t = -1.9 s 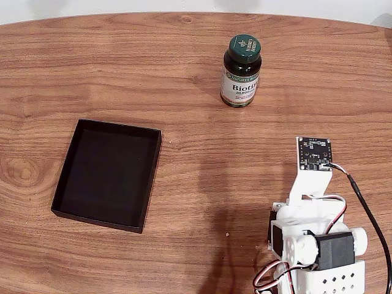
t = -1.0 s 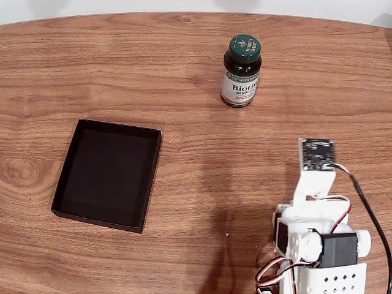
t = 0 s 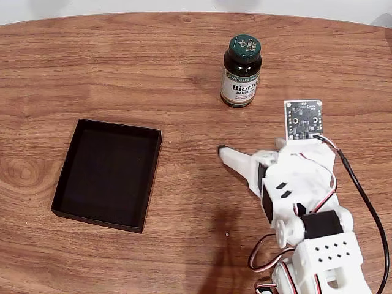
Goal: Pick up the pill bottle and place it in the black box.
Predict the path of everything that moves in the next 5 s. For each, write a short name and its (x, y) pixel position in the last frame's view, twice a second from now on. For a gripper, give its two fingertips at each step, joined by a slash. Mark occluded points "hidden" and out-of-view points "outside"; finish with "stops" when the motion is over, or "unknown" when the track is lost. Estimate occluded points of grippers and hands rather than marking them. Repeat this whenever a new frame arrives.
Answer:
green-capped pill bottle: (241, 72) (241, 72) (241, 72) (241, 72) (241, 72) (238, 70) (238, 68) (238, 66) (235, 62) (231, 62) (221, 73)
gripper: (328, 23)/(261, 25) (322, 41)/(232, 41) (302, 33)/(231, 33) (302, 36)/(238, 32) (303, 32)/(241, 27) (292, 31)/(231, 28) (287, 30)/(228, 27) (287, 19)/(234, 15) (283, 17)/(248, 15) (280, 19)/(245, 17) (276, 20)/(236, 19)

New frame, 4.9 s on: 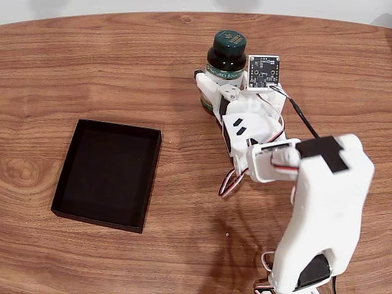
green-capped pill bottle: (224, 73) (211, 72) (179, 106) (146, 140) (122, 153) (99, 154) (103, 149) (108, 143) (109, 143) (109, 143) (111, 141)
gripper: (275, 20)/(237, 20) (291, 36)/(239, 35) (290, 87)/(230, 96) (256, 105)/(196, 125) (195, 97)/(143, 121) (167, 113)/(121, 137) (169, 120)/(128, 140) (170, 114)/(130, 132) (157, 103)/(113, 125) (156, 103)/(97, 135) (167, 85)/(104, 118)

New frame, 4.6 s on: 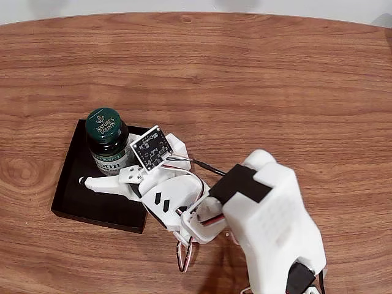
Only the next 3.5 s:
green-capped pill bottle: (109, 143) (111, 140) (113, 137) stops
gripper: (157, 101)/(97, 133) (170, 80)/(105, 113) (211, 47)/(140, 76) (263, 12)/(182, 33) outside (332, 8)/(270, 11) (343, 27)/(286, 28) (325, 35)/(278, 41)

